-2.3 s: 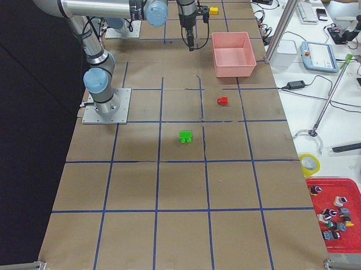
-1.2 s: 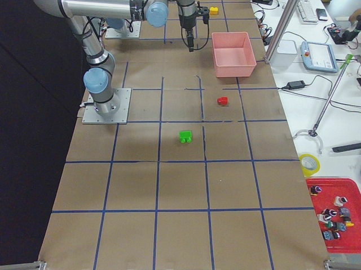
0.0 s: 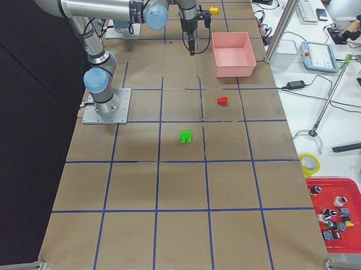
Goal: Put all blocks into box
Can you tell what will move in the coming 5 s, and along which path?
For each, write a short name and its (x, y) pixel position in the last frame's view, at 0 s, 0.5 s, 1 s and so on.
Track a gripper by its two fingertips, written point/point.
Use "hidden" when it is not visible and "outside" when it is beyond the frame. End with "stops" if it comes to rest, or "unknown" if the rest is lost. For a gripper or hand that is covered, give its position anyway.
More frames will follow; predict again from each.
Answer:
green block: (186, 137) (186, 137) (186, 137) (186, 137) (186, 137) (186, 137) (186, 137) (186, 137) (186, 137) (190, 133) (196, 128)
robot's left gripper: outside outside outside outside (191, 0)/(189, 5) (188, 8)/(186, 13) (188, 12)/(185, 17) (187, 13)/(185, 17) (187, 12)/(185, 16) (192, 3)/(190, 6) outside
robot's right gripper: (192, 44)/(193, 55) (196, 59)/(197, 72) (195, 69)/(197, 82) (199, 88)/(201, 102) (204, 113)/(205, 128) (197, 125)/(198, 139) (191, 128)/(192, 142) (188, 128)/(189, 142) (187, 130)/(187, 144) (184, 131)/(184, 144) (182, 131)/(182, 140)

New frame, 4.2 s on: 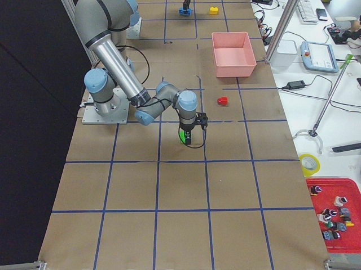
green block: (186, 137) (192, 131) (199, 126) (206, 117) (214, 92) (223, 67) (230, 46) (235, 39) (237, 46) (240, 54) hidden
blue block: (185, 11) hidden hidden hidden hidden hidden (234, 47) (233, 48) (233, 47) (232, 47) hidden
robot's left gripper: (188, 11)/(186, 15) outside outside outside (235, 20)/(237, 24) (235, 38)/(237, 43) (235, 29)/(238, 36) (229, 1)/(232, 7) outside outside outside
robot's right gripper: (186, 130)/(187, 144) (181, 133)/(182, 142) (186, 128)/(186, 138) (208, 111)/(211, 120) (226, 73)/(231, 81) (225, 57)/(230, 66) (226, 43)/(230, 52) (235, 30)/(238, 39) (236, 26)/(241, 37) (233, 33)/(238, 45) (228, 65)/(233, 77)

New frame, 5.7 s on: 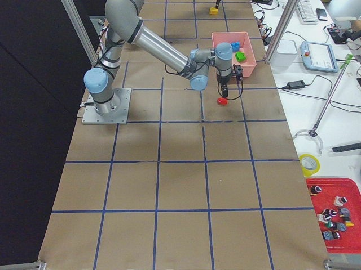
red block: (223, 101) (223, 101) (223, 101) (222, 99) (219, 95) (224, 81) (229, 64) (235, 48) hidden (223, 61) (223, 61)
yellow block: (214, 11) (214, 11) (213, 11) hidden hidden hidden hidden (232, 36) (233, 46) (233, 51) (233, 51)
robot's left gripper: (218, 5)/(217, 9) (216, 9)/(215, 13) (215, 10)/(213, 15) (215, 10)/(214, 13) outside/(219, 0) outside (231, 7)/(233, 10) (234, 30)/(237, 34) (232, 32)/(237, 37) (230, 15)/(235, 20) outside/(220, 0)
robot's right gripper: (223, 85)/(225, 97) (222, 92)/(224, 104) (225, 95)/(226, 106) (221, 98)/(221, 103) (220, 96)/(220, 100) (220, 82)/(220, 86) (241, 51)/(243, 56) (241, 40)/(242, 45) (234, 37)/(236, 49) (232, 40)/(234, 54) (232, 48)/(235, 62)

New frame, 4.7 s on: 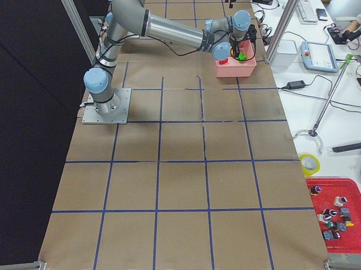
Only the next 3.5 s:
robot's left gripper: (227, 5)/(230, 10) outside outside outside outside stops
robot's right gripper: (232, 41)/(234, 55) (226, 55)/(230, 67) (203, 46)/(207, 56) (186, 42)/(188, 51) stops

